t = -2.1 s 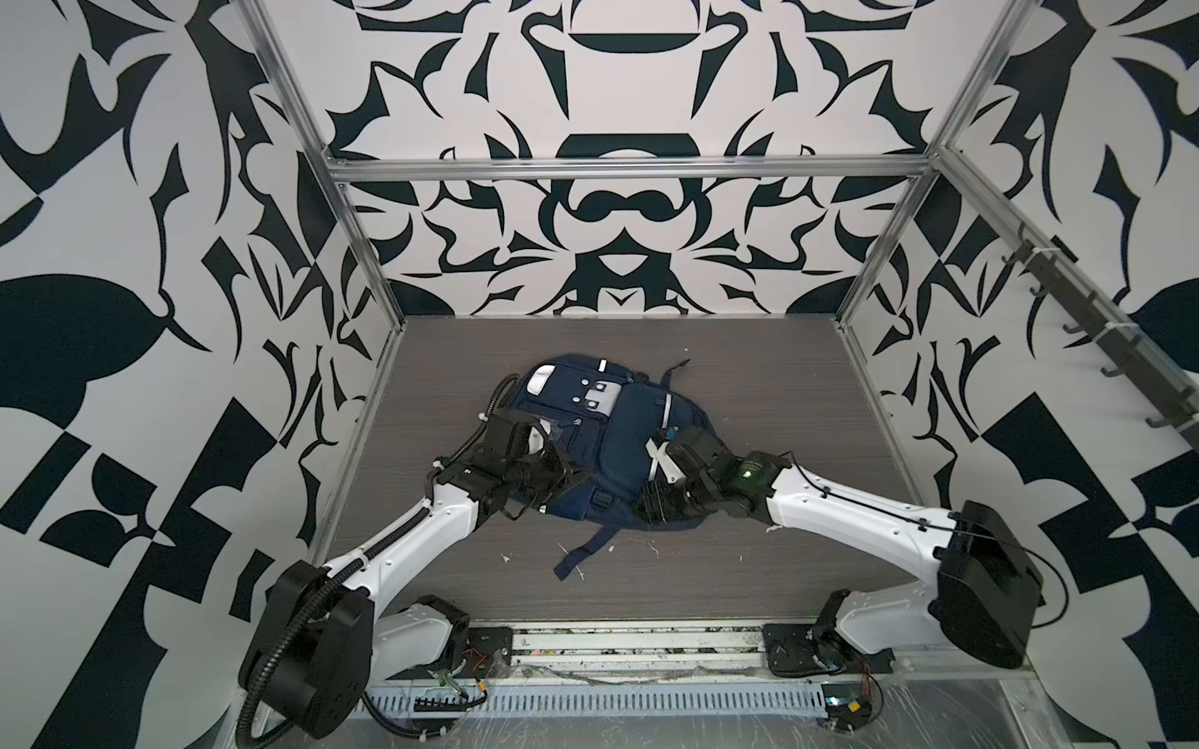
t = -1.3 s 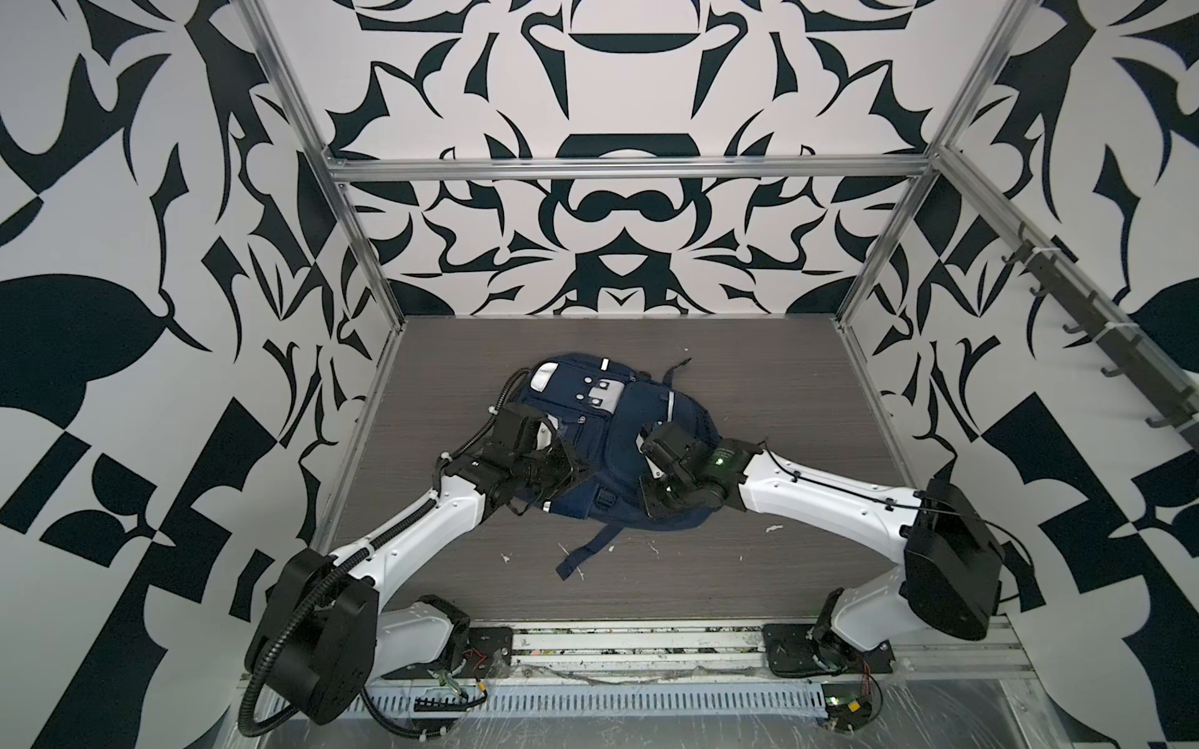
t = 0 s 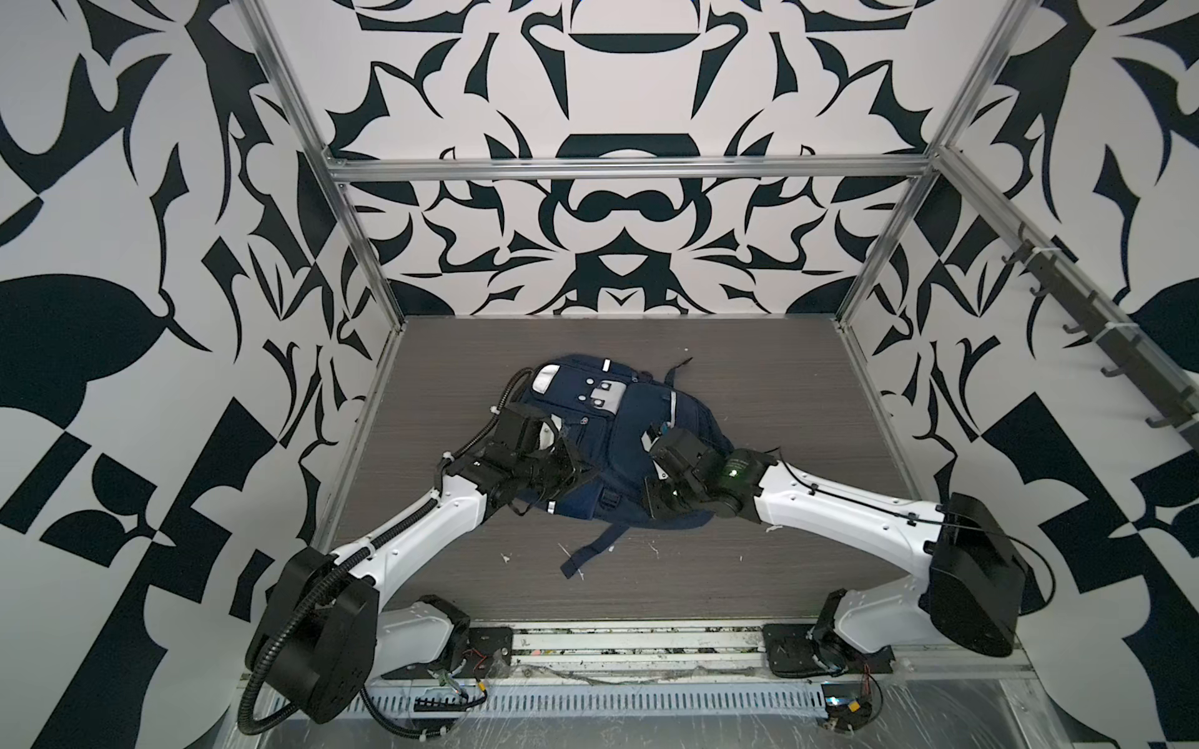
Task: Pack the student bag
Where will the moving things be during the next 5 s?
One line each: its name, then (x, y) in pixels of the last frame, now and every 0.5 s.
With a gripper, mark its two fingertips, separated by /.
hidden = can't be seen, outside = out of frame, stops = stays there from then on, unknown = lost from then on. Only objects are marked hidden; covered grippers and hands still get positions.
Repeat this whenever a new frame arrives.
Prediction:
left gripper: (590, 472)/(585, 479) (590, 471)/(585, 479) (590, 470)/(585, 478) (590, 470)/(585, 477) (590, 470)/(585, 477) (589, 471)/(583, 478) (581, 475)/(576, 483) (575, 480)/(567, 490) (566, 473)/(548, 497) (558, 469)/(533, 503) (560, 476)/(538, 509)
right gripper: (650, 502)/(656, 517) (642, 498)/(647, 512) (639, 497)/(645, 510) (639, 498)/(644, 511) (642, 500)/(648, 513) (651, 503)/(657, 516) (676, 505)/(682, 518) (692, 495)/(698, 510) (669, 499)/(678, 516) (650, 502)/(661, 521) (650, 502)/(661, 521)

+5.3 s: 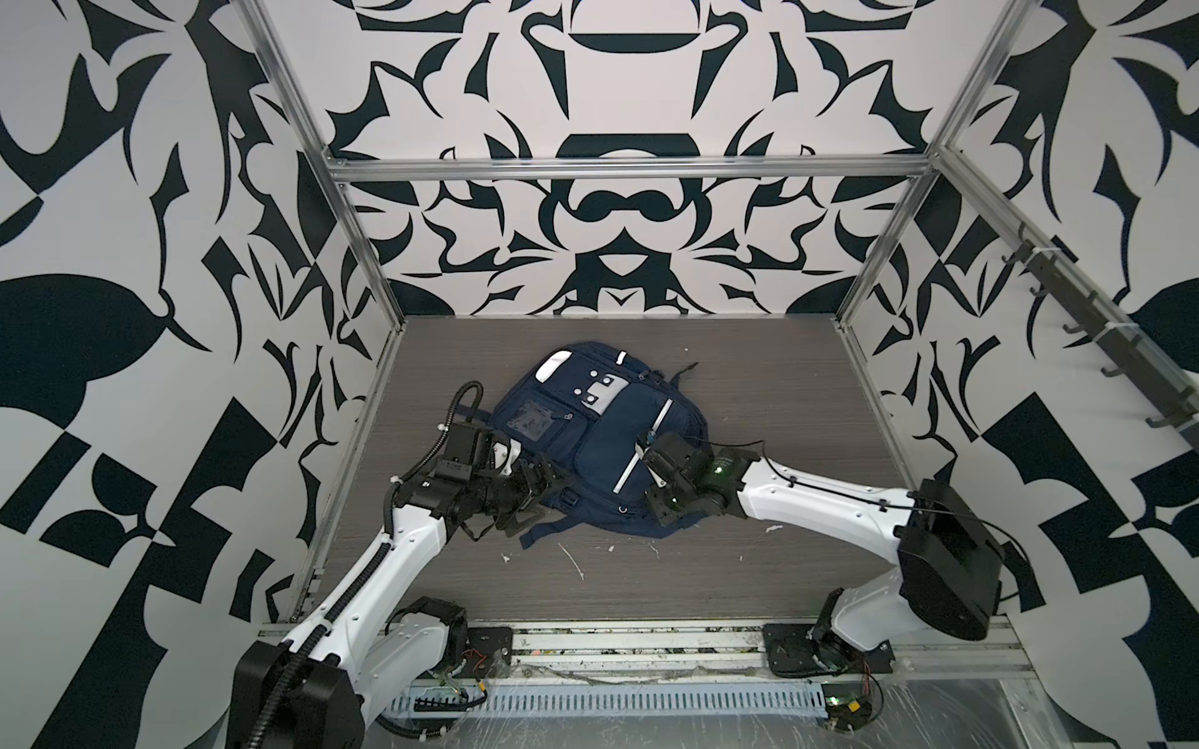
navy blue backpack: (603, 438) (603, 438) (605, 437) (628, 443) stops
left gripper: (560, 479)/(541, 513) (580, 481)/(563, 515) (591, 484)/(577, 508) (574, 477)/(568, 490) (561, 467)/(555, 477) (549, 441)/(538, 458) (562, 459)/(548, 481) (570, 475)/(558, 495) (555, 468)/(547, 480) (547, 470)/(538, 479) (551, 434)/(540, 449)
right gripper: (650, 502)/(661, 521) (650, 503)/(661, 522) (645, 504)/(656, 524) (646, 507)/(657, 528) (663, 502)/(674, 523) (679, 496)/(689, 515) (661, 502)/(671, 522) (640, 508)/(652, 531) (648, 506)/(659, 529) (676, 494)/(686, 515) (676, 494)/(686, 515)

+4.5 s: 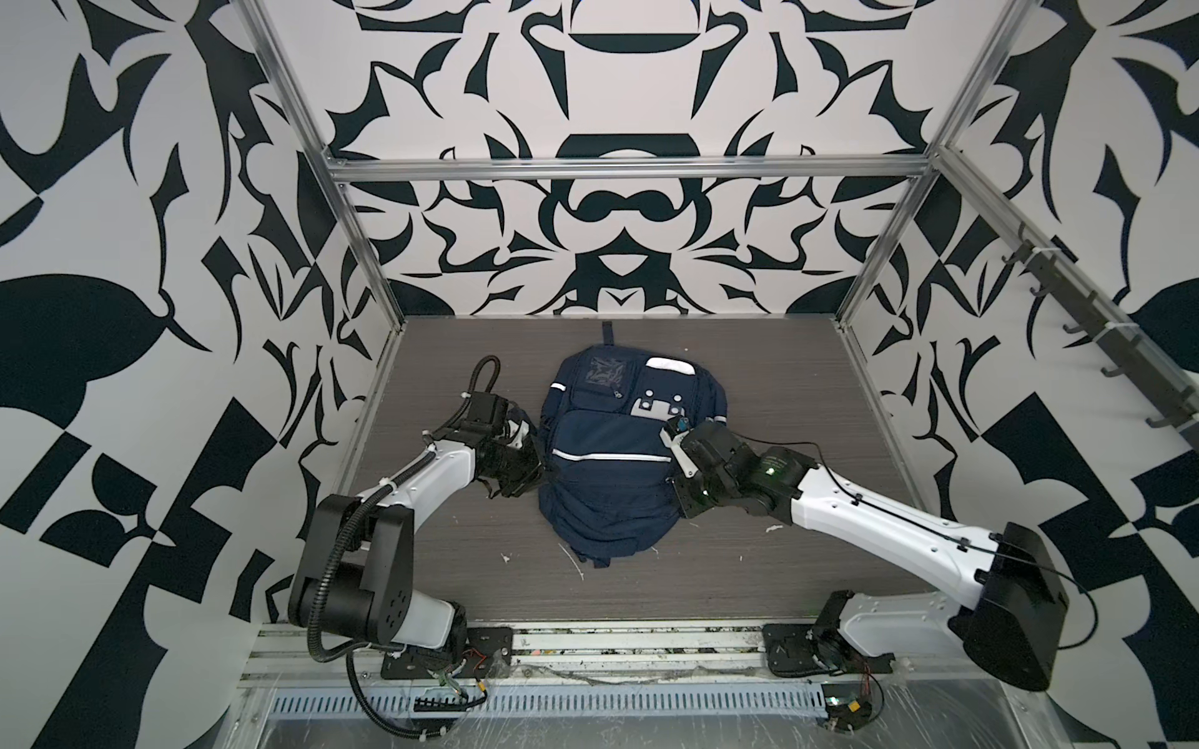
left gripper: (547, 470)/(538, 479) (551, 434)/(540, 449) (558, 487)/(540, 517) (549, 490)/(534, 511) (540, 493)/(529, 506) (535, 494)/(526, 503) (534, 492)/(525, 502) (545, 466)/(523, 489) (504, 440)/(510, 470) (486, 434)/(490, 462) (494, 429)/(498, 456)
right gripper: (676, 494)/(686, 515) (676, 494)/(686, 515) (639, 496)/(650, 519) (651, 491)/(661, 512) (662, 485)/(672, 506) (670, 479)/(679, 499) (674, 472)/(684, 491) (695, 463)/(702, 481) (736, 459)/(738, 487) (788, 469)/(788, 491) (772, 451)/(770, 473)

